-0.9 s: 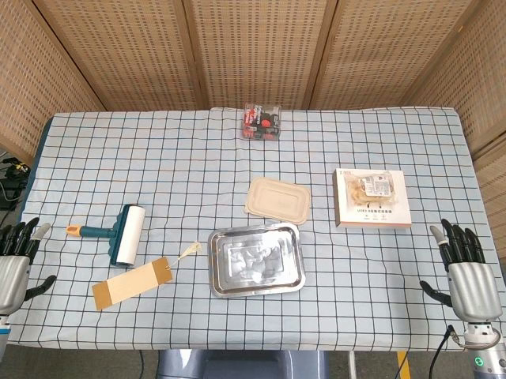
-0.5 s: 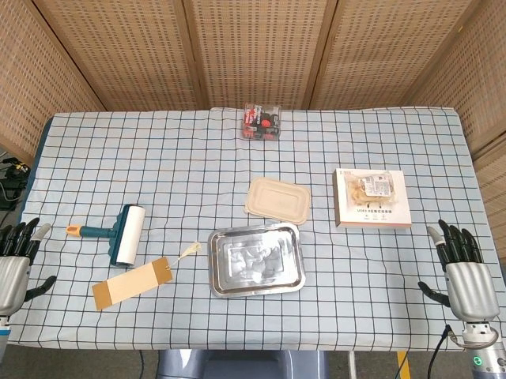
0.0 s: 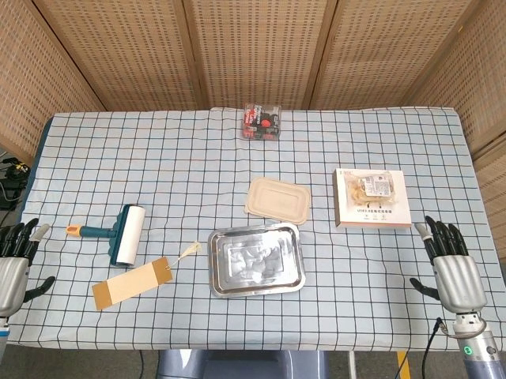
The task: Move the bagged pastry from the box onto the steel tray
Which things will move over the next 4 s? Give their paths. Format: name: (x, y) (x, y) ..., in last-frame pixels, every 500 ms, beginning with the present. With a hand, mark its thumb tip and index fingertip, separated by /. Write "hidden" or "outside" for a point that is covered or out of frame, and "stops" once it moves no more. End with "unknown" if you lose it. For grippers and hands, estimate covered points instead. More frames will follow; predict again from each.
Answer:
bagged pastry: (369, 189) (369, 189) (369, 189) (369, 189) (345, 191) (286, 221) (254, 248) (258, 253) (259, 253)
left robot hand: (54, 278)/(47, 226) (55, 276)/(50, 224) (58, 274)/(53, 223) (61, 274)/(58, 223) stops
right robot hand: (411, 280)/(417, 225) (384, 231)/(382, 176) (376, 213)/(376, 162) (370, 207)/(370, 167) (350, 206)/(350, 178) (296, 234)/(288, 209) (268, 257)/(253, 223) (270, 258)/(250, 211) (318, 252)/(305, 201)

